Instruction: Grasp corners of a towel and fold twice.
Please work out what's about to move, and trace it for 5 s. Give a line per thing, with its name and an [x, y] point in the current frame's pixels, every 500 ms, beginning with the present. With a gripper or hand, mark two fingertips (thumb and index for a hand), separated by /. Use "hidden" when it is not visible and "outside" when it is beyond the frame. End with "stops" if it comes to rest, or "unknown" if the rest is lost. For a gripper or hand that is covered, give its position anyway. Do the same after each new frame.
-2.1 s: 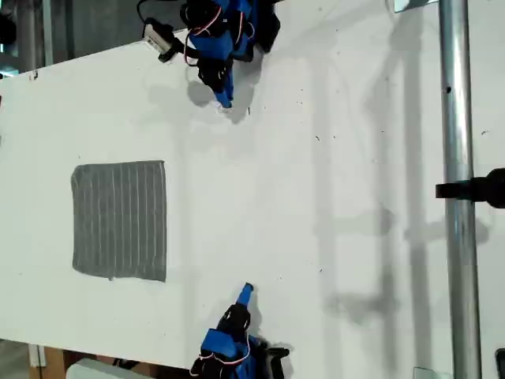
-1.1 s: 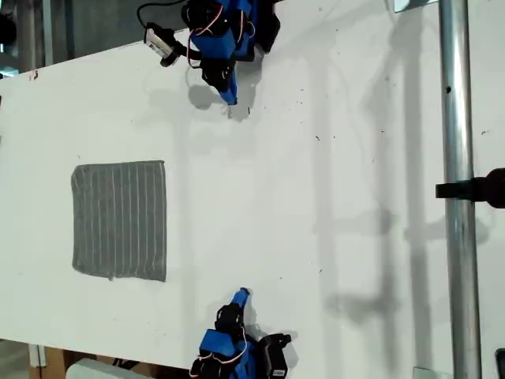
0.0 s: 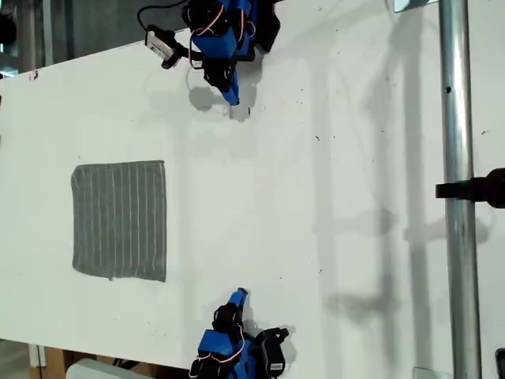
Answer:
gray striped towel: [119, 220] [119, 220] [119, 220] [119, 220] [119, 220] [119, 220] [119, 220] [119, 220] [121, 219] [126, 217] [140, 212]
hand on the left: outside outside outside outside outside [474, 95]/[476, 103] [456, 100]/[440, 100] [443, 105]/[428, 96] [456, 102]/[444, 100] [470, 105]/[475, 114] outside
hand on the right: outside outside outside outside outside [494, 318]/[495, 335] [470, 307]/[462, 322] [467, 299]/[458, 313] [468, 299]/[460, 314] [475, 294]/[469, 310] outside
robot's left gripper: [243, 292]/[243, 292] [239, 294]/[239, 294] [228, 290]/[228, 290] [202, 284]/[202, 284] [164, 282]/[164, 282] [145, 270]/[145, 270] [136, 272]/[136, 272] [147, 265]/[147, 265] [149, 267]/[149, 267] [160, 269]/[160, 269] [174, 257]/[174, 257]
robot's right gripper: [234, 100]/[234, 99] [235, 99]/[235, 99] [224, 109]/[224, 109] [195, 134]/[195, 133] [161, 148]/[161, 148] [154, 163]/[154, 163] [138, 175]/[138, 175] [140, 176]/[140, 175] [147, 167]/[147, 167] [158, 166]/[158, 166] [175, 162]/[175, 162]

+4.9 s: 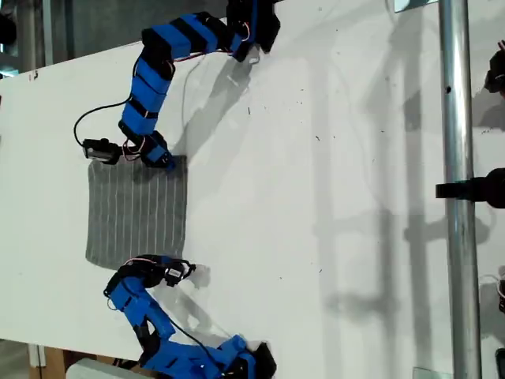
gray striped towel: [137, 214] [157, 201] [176, 208] [182, 212] [185, 214] [188, 216] stops
robot's left gripper: [172, 259]/[172, 259] [195, 255]/[195, 255] [226, 256]/[226, 256] [232, 260]/[232, 260] [213, 265]/[214, 259] [212, 283]/[212, 283] [216, 288]/[216, 288] [214, 288]/[214, 286] [214, 291]/[215, 283] [222, 289]/[225, 278] [222, 290]/[224, 278]
robot's right gripper: [172, 164]/[172, 164] [190, 146]/[190, 146] [204, 133]/[204, 133] [204, 135]/[204, 134] [189, 116]/[189, 116] [199, 102]/[199, 102] [205, 100]/[205, 100] [204, 109]/[204, 108] [197, 131]/[187, 117] [207, 144]/[194, 130] [212, 155]/[201, 145]

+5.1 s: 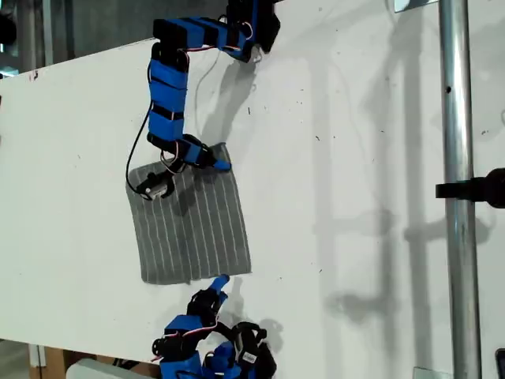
gray striped towel: [189, 216] [188, 216] [188, 216] [188, 215] [187, 214] [187, 214] [187, 214] [184, 213] [201, 207] [240, 203] [217, 200]
robot's left gripper: [222, 290]/[224, 278] [222, 279]/[224, 267] [229, 259]/[234, 245] [235, 259]/[239, 248] [237, 253]/[237, 252] [232, 260]/[238, 244] [233, 262]/[240, 245] [235, 261]/[237, 258] [240, 253]/[241, 251] [282, 265]/[283, 263] [219, 251]/[219, 250]
robot's right gripper: [212, 156]/[201, 146] [210, 159]/[210, 159] [211, 159]/[210, 159] [211, 158]/[210, 158] [211, 156]/[211, 156] [211, 155]/[211, 155] [211, 155]/[211, 155] [212, 152]/[212, 152] [218, 149]/[218, 149] [270, 141]/[270, 141] [197, 151]/[197, 151]

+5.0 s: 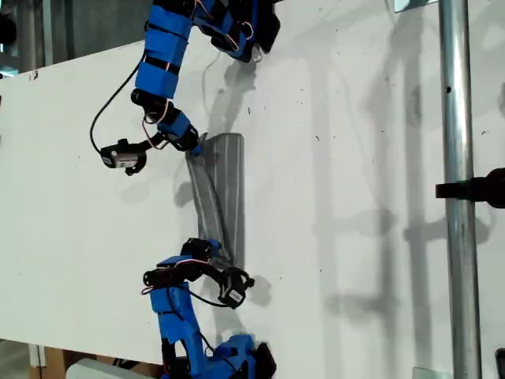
gray striped towel: [217, 200] [198, 202] [204, 200] [206, 196] [207, 195] [207, 195] [207, 195] [207, 196] [207, 196] [206, 205] [210, 191]
robot's left gripper: [219, 251]/[219, 250] [188, 258]/[188, 257] [213, 258]/[214, 256] [205, 272]/[208, 260] [216, 299]/[216, 286] [226, 292]/[226, 288] [237, 289]/[237, 285] stops
robot's right gripper: [197, 151]/[197, 151] [184, 153]/[184, 153] [208, 149]/[208, 149] [202, 136]/[198, 129] [203, 102]/[204, 86] [205, 96]/[212, 79] [203, 107]/[210, 90] [203, 134]/[209, 114] [200, 114]/[207, 93] [208, 140]/[213, 120] [205, 155]/[205, 153]

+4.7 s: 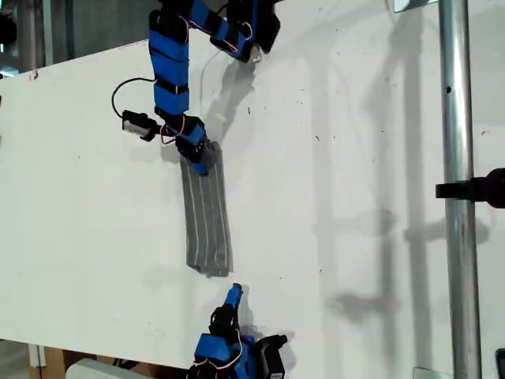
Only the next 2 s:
gray striped towel: [206, 209] [212, 181] [219, 153] [220, 161] [221, 168]
robot's right gripper: [205, 156]/[210, 140] [205, 136]/[205, 135] [203, 127]/[203, 126] [209, 180]/[209, 165] [175, 151]/[176, 150]

